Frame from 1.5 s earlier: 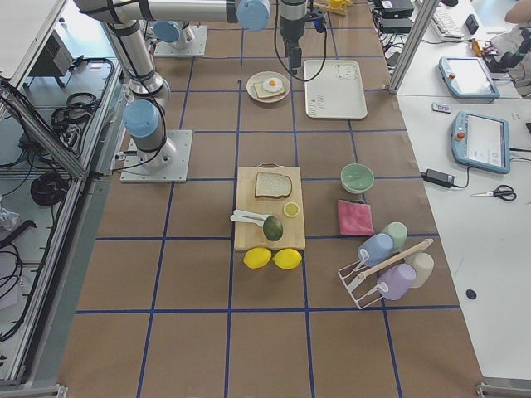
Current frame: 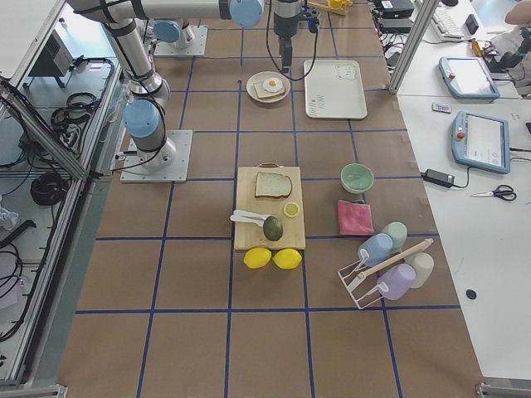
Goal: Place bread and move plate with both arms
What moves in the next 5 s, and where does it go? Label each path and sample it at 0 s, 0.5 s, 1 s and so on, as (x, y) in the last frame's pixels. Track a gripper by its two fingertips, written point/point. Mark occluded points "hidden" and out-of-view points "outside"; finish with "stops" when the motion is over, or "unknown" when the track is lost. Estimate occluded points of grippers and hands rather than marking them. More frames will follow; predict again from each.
robot's right gripper: (283, 55)/(286, 72) (280, 55)/(281, 72) (279, 56)/(281, 73) (280, 57)/(281, 74) (280, 60)/(281, 77) (280, 61)/(281, 78) (280, 70)/(281, 87) (281, 102)/(278, 120) (282, 133)/(280, 148) (285, 156)/(283, 167) (286, 164)/(284, 175)

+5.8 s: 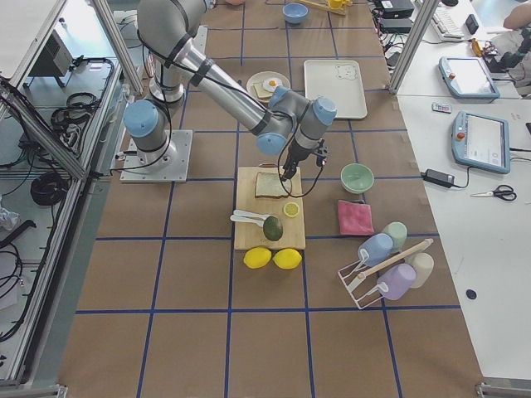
bread slice: (273, 185) (273, 186) (273, 187) (274, 184) (275, 179) (275, 171) (274, 155) (274, 139) (272, 121) (268, 96) (264, 81)
robot's right gripper: (284, 170)/(281, 181) (283, 172)/(281, 182) (282, 178)/(281, 181) (280, 177)/(280, 178) (278, 169)/(278, 169) (281, 155)/(281, 156) (280, 142)/(280, 142) (277, 127)/(277, 127) (273, 105)/(273, 105) (268, 71)/(268, 71) (262, 54)/(261, 54)

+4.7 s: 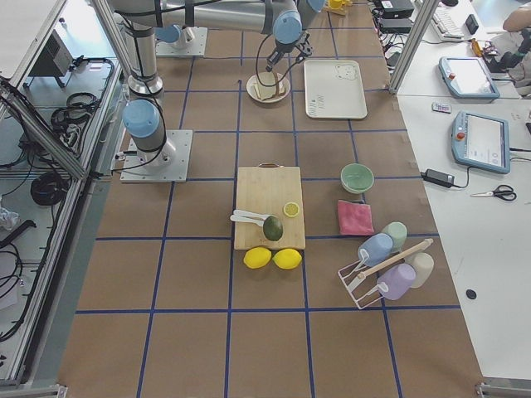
bread slice: (266, 85) (262, 77) (261, 72) (265, 75) (270, 78) (273, 80) stops
robot's right gripper: (265, 59)/(265, 59) (260, 54)/(260, 54) (263, 57)/(263, 57) (267, 58)/(267, 58) (275, 63)/(275, 63) (282, 69)/(282, 69) (284, 74)/(284, 74) (287, 75)/(283, 78) (297, 67)/(288, 77) (299, 62)/(289, 77) (286, 59)/(284, 75)

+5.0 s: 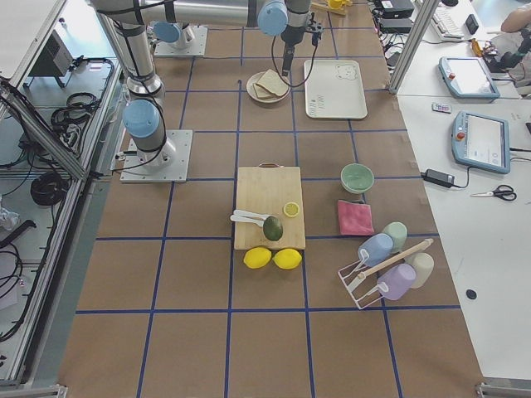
bread slice: (272, 83) (272, 83) (272, 83) (272, 83) (272, 83) (273, 83) (275, 82) (277, 81) (282, 76) (294, 73) (315, 73)
round cream plate: (268, 87) (268, 87) (268, 87) (268, 87) (268, 87) (269, 86) (271, 85) (272, 83) (277, 78) (289, 75) (311, 76)
sandwich base bread slice: (268, 90) (268, 90) (268, 90) (268, 90) (268, 90) (269, 89) (271, 87) (272, 86) (277, 80) (289, 77) (310, 78)
robot's left gripper: outside outside (283, 17)/(284, 26) (272, 46)/(273, 54) (265, 61)/(267, 70) (265, 67)/(267, 75) (267, 71)/(267, 73) (271, 68)/(271, 69) (275, 65)/(275, 65) (284, 59)/(284, 59) (312, 57)/(313, 57)

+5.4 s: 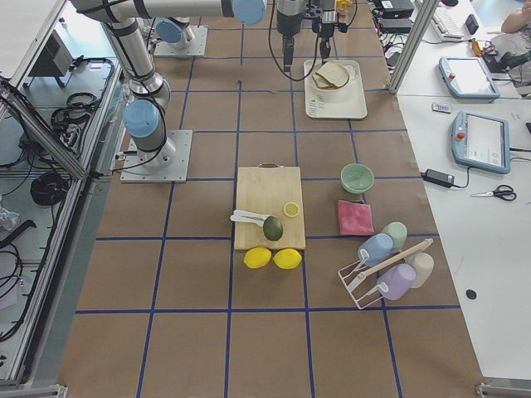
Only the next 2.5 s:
robot's left gripper: (325, 64)/(325, 64) (325, 69)/(325, 69) (321, 55)/(325, 58) (304, 20)/(309, 25) outside outside

